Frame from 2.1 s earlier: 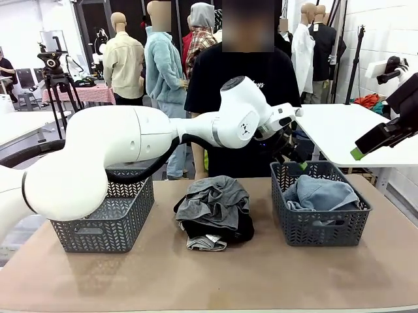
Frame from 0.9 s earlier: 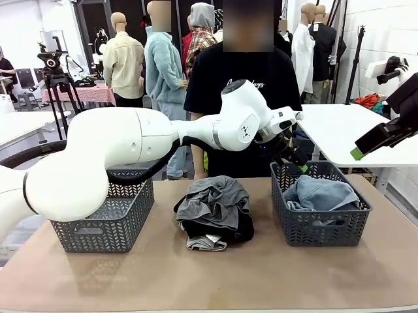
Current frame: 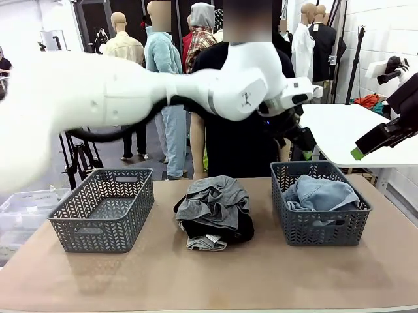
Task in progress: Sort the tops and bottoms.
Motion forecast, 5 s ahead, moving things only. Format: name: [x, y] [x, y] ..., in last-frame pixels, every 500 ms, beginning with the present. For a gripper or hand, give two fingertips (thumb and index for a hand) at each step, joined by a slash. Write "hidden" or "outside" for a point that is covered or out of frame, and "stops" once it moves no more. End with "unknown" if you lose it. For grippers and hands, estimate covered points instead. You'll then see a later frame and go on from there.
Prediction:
robot's left gripper: [310, 156]/[286, 146] [261, 152]/[233, 143] [263, 156]/[235, 146] [237, 159]/[209, 147] [166, 165]/[137, 150] [168, 170]/[142, 157] [165, 168]/[140, 155] [126, 179]/[105, 166] [114, 181]/[96, 167] stops
robot's right gripper: [388, 145]/[356, 156] [389, 145]/[356, 156] [389, 145]/[356, 156] [389, 145]/[356, 156] [389, 145]/[357, 156] [389, 145]/[356, 156] [389, 145]/[356, 156] [389, 145]/[357, 156] [389, 145]/[357, 156] [327, 143]/[303, 156] [269, 146]/[250, 158]

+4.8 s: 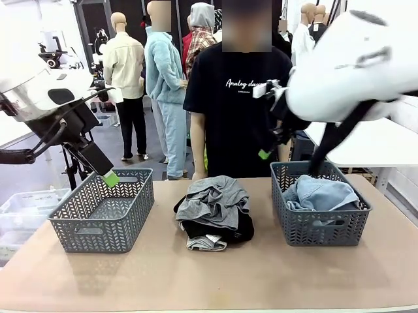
grey garment: [213, 202] [213, 202] [213, 202] [213, 202] [213, 203] [213, 201] [212, 198] [212, 195] [210, 155] [211, 142] [212, 137]
robot's right gripper: [285, 143]/[264, 156] [255, 155]/[237, 164] [257, 154]/[239, 163] [243, 168]/[227, 175] [235, 177]/[220, 185] [231, 187]/[216, 194] [227, 188]/[219, 192] [221, 176]/[220, 176] [219, 122]/[218, 122] [217, 103]/[215, 104] [219, 105]/[217, 106]

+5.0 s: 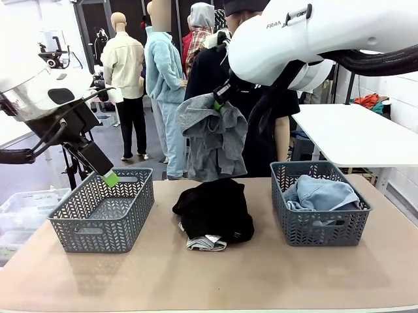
grey garment: [212, 137] [212, 138] [212, 138] [212, 138] [212, 138] [212, 138] [212, 138] [212, 138] [188, 134] [149, 137] [121, 155]
hand on the left: outside outside [153, 176]/[142, 175] [135, 156]/[126, 160] [116, 137]/[110, 146] [118, 142]/[113, 151] [120, 144]/[116, 154] [121, 142]/[117, 151] [120, 138]/[116, 147] stops
robot's left gripper: [114, 183]/[95, 169] [114, 183]/[95, 169] [114, 183]/[95, 169] [114, 183]/[95, 169] [114, 183]/[95, 169] [114, 183]/[95, 169] [95, 176]/[80, 159] [39, 155]/[28, 135] [33, 153]/[22, 134] stops
robot's right gripper: [219, 105]/[217, 106] [218, 105]/[216, 106] [218, 105]/[216, 106] [218, 105]/[216, 106] [218, 105]/[216, 106] [218, 105]/[216, 106] [218, 105]/[216, 106] [218, 105]/[216, 106] [199, 103]/[198, 104] [141, 89]/[140, 90] [128, 122]/[127, 123]

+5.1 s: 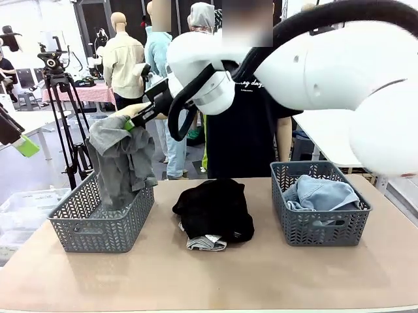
grey garment: [121, 162] [118, 164] [113, 178] [110, 191] [107, 201] [103, 215] stops
hand on the left: [120, 137]/[116, 145] [120, 138]/[116, 147] [133, 140]/[125, 146] outside outside outside outside outside outside outside outside
robot's right gripper: [127, 127]/[126, 128] [125, 129]/[124, 130] [119, 148]/[118, 149] [118, 182]/[117, 183] [121, 180]/[118, 183] [122, 168]/[116, 173] [125, 160]/[118, 166] [123, 160]/[117, 167] [123, 160]/[117, 166] [125, 145]/[117, 153] [163, 111]/[147, 115]

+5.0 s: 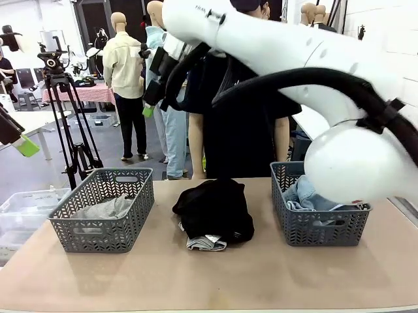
robot's left gripper: [33, 152]/[22, 133] [33, 152]/[22, 133] [33, 152]/[22, 133] [33, 152]/[22, 133] [33, 152]/[22, 133] [33, 152]/[22, 133] [33, 152]/[22, 133] [48, 155]/[38, 135] [101, 176]/[94, 155] [104, 177]/[97, 156] [131, 191]/[126, 172]
robot's right gripper: [163, 111]/[147, 115] [186, 121]/[165, 121] [192, 127]/[170, 128] [217, 138]/[196, 140] [284, 136]/[262, 141] [320, 145]/[298, 153] [317, 147]/[296, 155] [321, 149]/[301, 158] stops

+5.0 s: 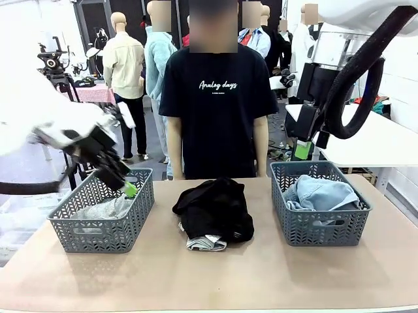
black garment: [214, 211] [214, 211] [214, 211] [214, 211] [214, 211] [214, 211] [214, 211] [214, 211] [215, 210] [220, 205] [224, 202]
robot's left gripper: [131, 191]/[126, 172] [168, 191]/[164, 175] [167, 189]/[164, 173] [178, 185]/[175, 167] [200, 188]/[195, 171] [201, 197]/[197, 181] [205, 200]/[201, 186] [208, 196]/[206, 189] [207, 193]/[207, 192] [225, 177]/[224, 176] [231, 157]/[231, 156]

